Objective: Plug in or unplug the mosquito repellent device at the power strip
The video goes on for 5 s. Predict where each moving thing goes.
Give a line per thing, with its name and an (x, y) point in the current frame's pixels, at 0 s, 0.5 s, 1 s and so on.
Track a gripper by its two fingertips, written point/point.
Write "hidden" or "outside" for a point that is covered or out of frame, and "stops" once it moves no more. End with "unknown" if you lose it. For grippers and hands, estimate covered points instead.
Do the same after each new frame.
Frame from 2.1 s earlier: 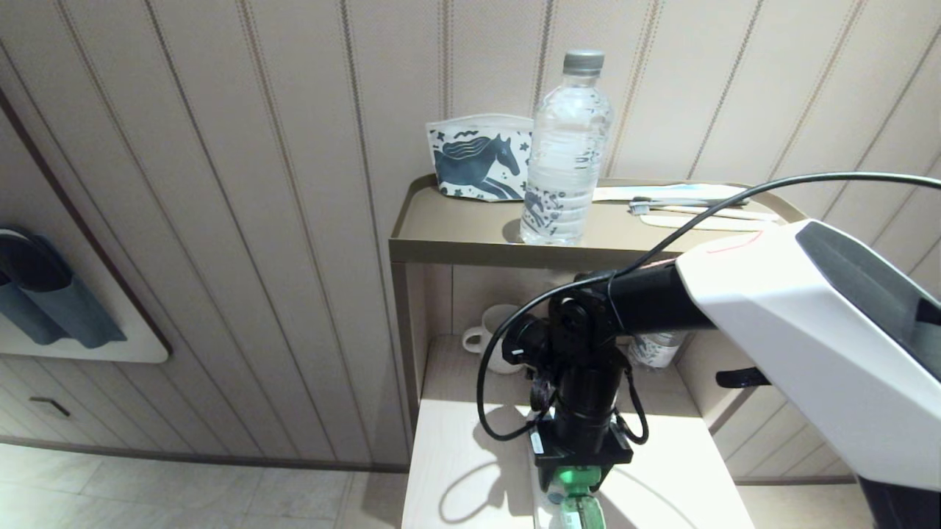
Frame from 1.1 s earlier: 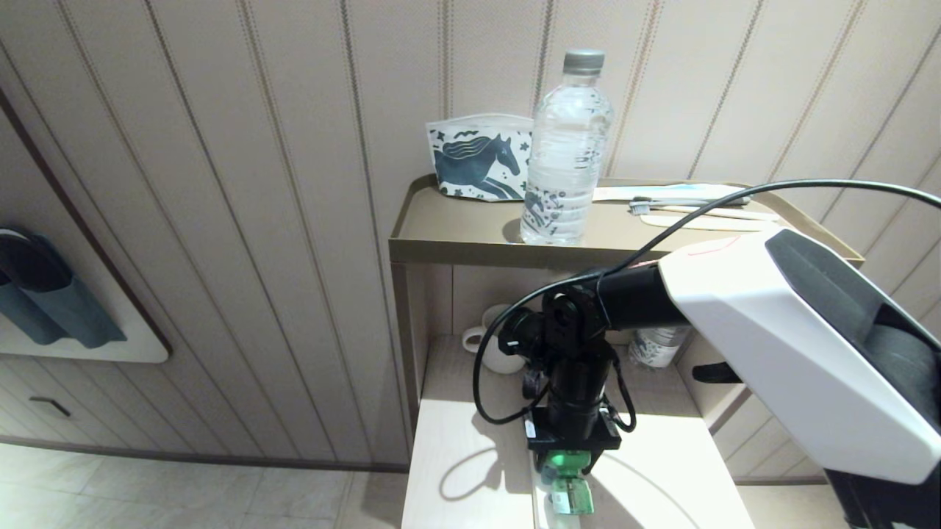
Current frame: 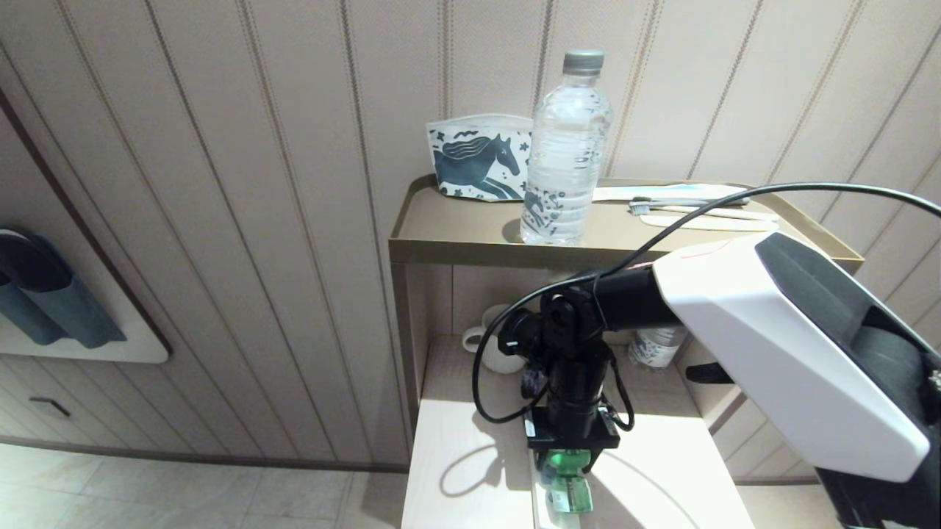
green and white mosquito repellent device: (566, 476) (564, 477) (566, 477) (566, 475) (563, 474) (559, 472) (561, 475) (564, 480) (568, 479) (587, 482) hidden
robot's right gripper: (538, 476)/(580, 474) (534, 478)/(577, 476) (541, 475)/(583, 474) (541, 474)/(582, 474) (534, 473)/(575, 472) (530, 469)/(569, 468) (534, 487)/(575, 487) (535, 484)/(578, 485) (538, 481)/(582, 482) (553, 488)/(599, 489) outside

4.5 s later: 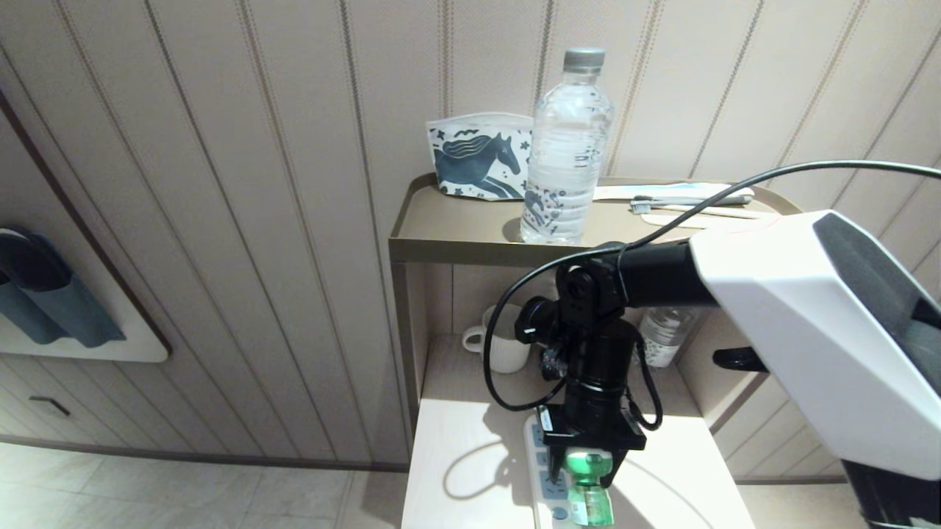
green and white mosquito repellent device: (588, 482) hidden hidden hidden (660, 497) (628, 483) (596, 469) (574, 460) (572, 460) (567, 457) (560, 453)
robot's right gripper: (554, 489)/(601, 489) outside outside (663, 499)/(714, 501) (601, 473)/(645, 474) (542, 452)/(582, 447) (533, 447)/(572, 441) (529, 445)/(568, 440) (524, 445)/(582, 438) (522, 454)/(594, 441) (529, 454)/(607, 444)

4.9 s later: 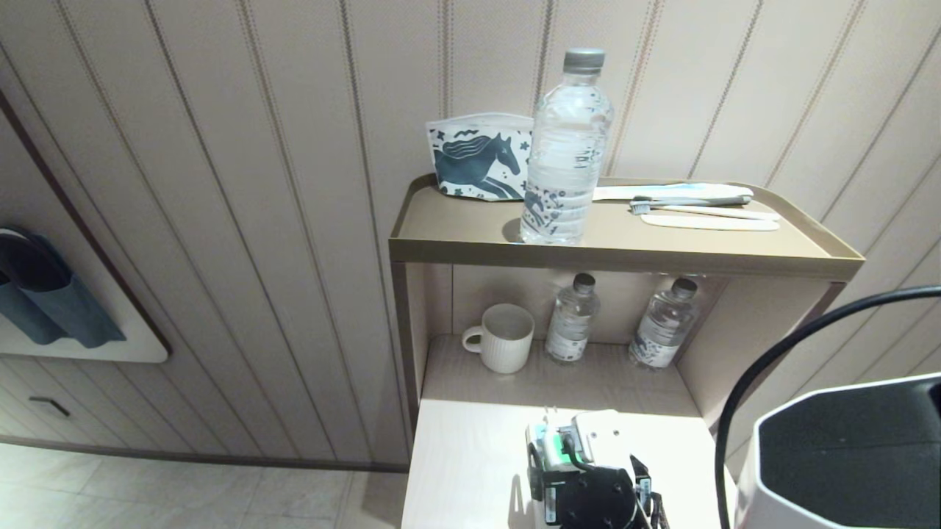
green and white mosquito repellent device: (560, 453) (560, 455) (560, 457) (560, 457) (560, 457) (560, 457) (560, 457) (561, 457) (564, 455) (571, 450) (582, 434)
robot's right gripper: (529, 453)/(606, 443) (534, 472)/(612, 457) (533, 476)/(613, 464) (526, 466)/(606, 460) (519, 466)/(598, 459) (515, 456)/(594, 452) (516, 450)/(594, 446) (535, 446)/(577, 445) (537, 445)/(578, 443) (547, 442)/(590, 434) (558, 418)/(603, 408)

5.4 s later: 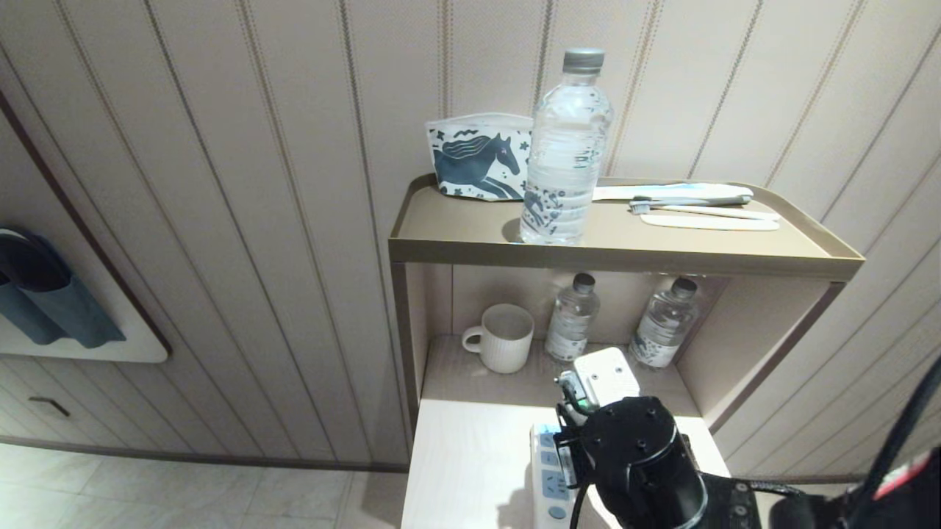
green and white mosquito repellent device: (587, 422) (589, 421) (629, 467) (602, 460) (575, 452) (574, 462) (576, 476) (574, 481) (571, 479) stops
robot's right gripper: (559, 412)/(604, 399) (559, 416)/(605, 407) (595, 463)/(645, 449) (567, 456)/(615, 443) (544, 450)/(588, 439) (548, 469)/(591, 458) (551, 481)/(593, 469) stops

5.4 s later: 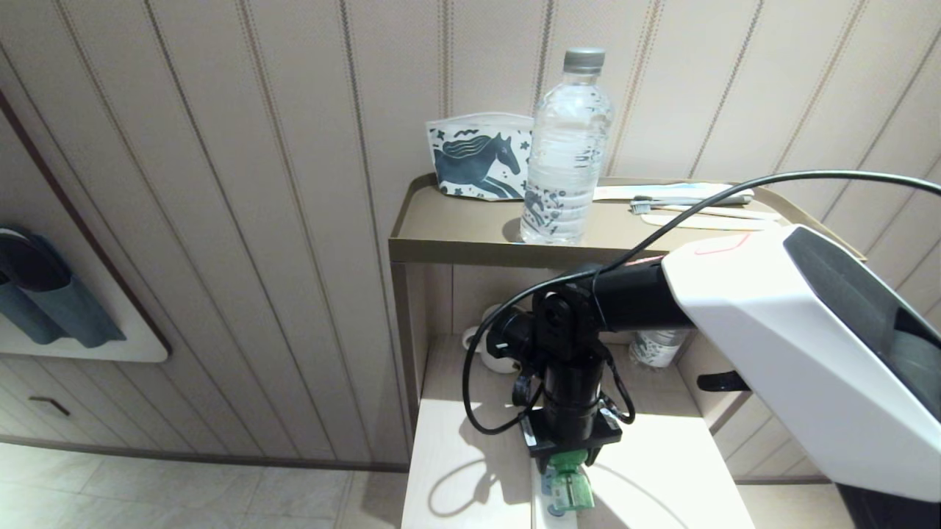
robot's right gripper: (542, 477)/(583, 467) (544, 483)/(585, 473) (532, 476)/(572, 469) (537, 477)/(578, 472) (541, 483)/(582, 480) (537, 485)/(580, 486) (541, 486)/(585, 490) (542, 493)/(587, 497) (541, 483)/(586, 487) (538, 479)/(582, 483) (534, 481)/(578, 485)

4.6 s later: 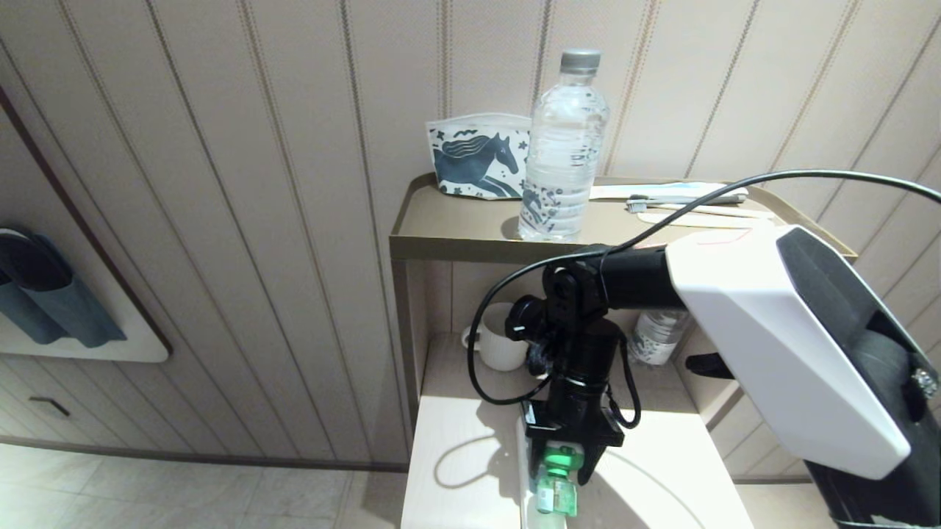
green and white mosquito repellent device: (559, 476) (555, 478) (557, 479) (563, 484) (568, 489) (573, 494) hidden hidden hidden hidden hidden
robot's right gripper: (537, 479)/(581, 483) (534, 482)/(577, 485) (537, 483)/(580, 486) (539, 485)/(582, 487) (534, 477)/(579, 481) (550, 494)/(599, 491) outside/(619, 527) (545, 468)/(589, 462) (537, 446)/(580, 443) (528, 437)/(568, 434) (529, 436)/(569, 434)

